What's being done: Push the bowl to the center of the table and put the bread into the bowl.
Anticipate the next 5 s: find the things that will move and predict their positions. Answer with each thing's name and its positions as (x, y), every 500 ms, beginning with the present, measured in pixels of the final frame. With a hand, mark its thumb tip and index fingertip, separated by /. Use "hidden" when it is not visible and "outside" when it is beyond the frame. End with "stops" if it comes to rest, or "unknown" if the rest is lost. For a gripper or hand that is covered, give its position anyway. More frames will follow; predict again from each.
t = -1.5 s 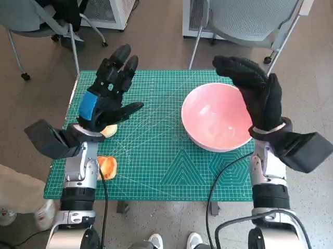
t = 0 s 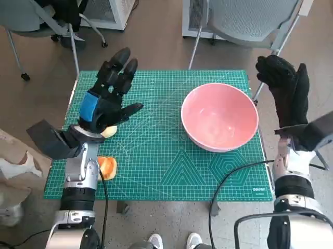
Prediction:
pink bowl: (220, 118) (220, 118) (220, 118) (220, 118) (220, 118) (214, 119) (205, 120) (197, 122) (188, 125) (179, 127) (174, 129)
right: (303, 64)/(259, 59) (301, 71)/(264, 70) (299, 78)/(269, 81) (299, 82)/(269, 85) (292, 85)/(263, 88) (279, 87)/(251, 90) (266, 88)/(239, 92) (254, 88)/(228, 92) (244, 88)/(218, 92) (234, 87)/(209, 91) (228, 86)/(203, 91)

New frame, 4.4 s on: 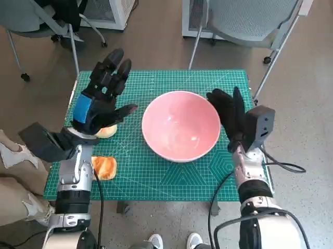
pink bowl: (181, 127) (175, 129) (171, 130) stops
left: (137, 106)/(129, 60) (137, 107)/(129, 60) (137, 108)/(129, 61) (135, 109)/(127, 62) (133, 108)/(125, 59) (134, 109)/(125, 57) (130, 120)/(121, 65) (115, 151)/(111, 89) (93, 175)/(95, 110) (96, 187)/(107, 130) (97, 191)/(109, 141)
right: (236, 88)/(211, 91) (230, 86)/(204, 91) (225, 85)/(200, 90) (229, 77)/(198, 79) (243, 67)/(198, 60) (253, 74)/(196, 59) (254, 76)/(194, 61) (255, 76)/(194, 60) (254, 78)/(194, 63) stops

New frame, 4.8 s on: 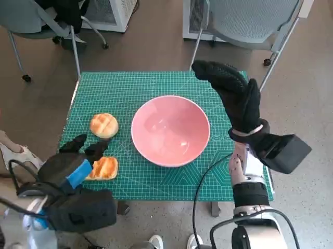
long bread loaf: (95, 168) (95, 168) (95, 168) (95, 168) hidden (96, 159) (95, 157) (96, 163) (99, 163) (101, 143) (111, 117)
left: (98, 191)/(109, 140) (97, 190)/(108, 142) (95, 187)/(105, 141) (95, 183)/(105, 142) (97, 178)/(106, 143) (97, 172)/(105, 138) (97, 171)/(106, 141) (97, 176)/(107, 147) (99, 177)/(109, 148) (101, 157)/(113, 125) (107, 135)/(125, 99)

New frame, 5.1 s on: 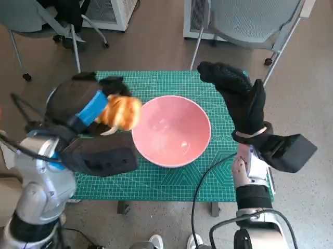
long bread loaf: (113, 112) (146, 110) (165, 110) (171, 121) (172, 137) stops
left: (108, 131)/(128, 94) (141, 127)/(161, 95) (159, 125)/(180, 97) (162, 127)/(188, 100) (154, 127)/(182, 93) (134, 122)/(157, 73) (104, 120)/(120, 69) (94, 123)/(101, 81) (94, 126)/(100, 87) (96, 127)/(102, 91) (101, 129)/(108, 93)
right: (259, 80)/(199, 67) (261, 81)/(201, 67) (265, 81)/(204, 67) (267, 81)/(207, 66) (267, 82)/(207, 66) (266, 82)/(205, 66) (264, 83)/(204, 67) (262, 83)/(202, 69) stops

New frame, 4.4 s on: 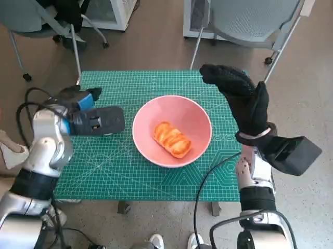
left: (95, 127)/(101, 91) (100, 129)/(107, 93) (104, 130)/(112, 95) (108, 132)/(117, 98) (107, 137)/(116, 103) (107, 139)/(116, 106) (108, 140)/(116, 107) (107, 135)/(116, 112) (107, 135)/(114, 113) (104, 136)/(112, 112) (102, 126)/(112, 102)
right: (262, 82)/(201, 69) (262, 83)/(202, 69) (263, 83)/(203, 69) (264, 84)/(204, 70) (265, 85)/(205, 71) (267, 86)/(207, 71) (268, 87)/(208, 72) (270, 87)/(210, 72) (270, 87)/(210, 72) (269, 85)/(209, 71) (269, 84)/(209, 70)

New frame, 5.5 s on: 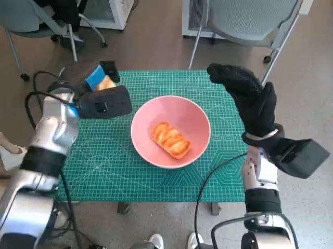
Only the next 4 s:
round bread bun: (103, 87) (111, 89) (119, 92) (157, 110) (166, 109) (173, 111) (183, 118) (183, 121) (183, 124)
left: (101, 101)/(118, 80) (111, 104)/(126, 80) (120, 108)/(135, 80) (153, 125)/(173, 101) (164, 123)/(183, 101) (172, 127)/(194, 97) (169, 124)/(189, 81) (153, 113)/(162, 67) (137, 102)/(135, 53)
right: (270, 82)/(209, 68) (268, 83)/(207, 69) (267, 84)/(206, 70) (266, 83)/(206, 70) (269, 82)/(208, 69) (269, 82)/(208, 69) (270, 82)/(208, 68) (273, 80)/(209, 64) (277, 77)/(209, 60)

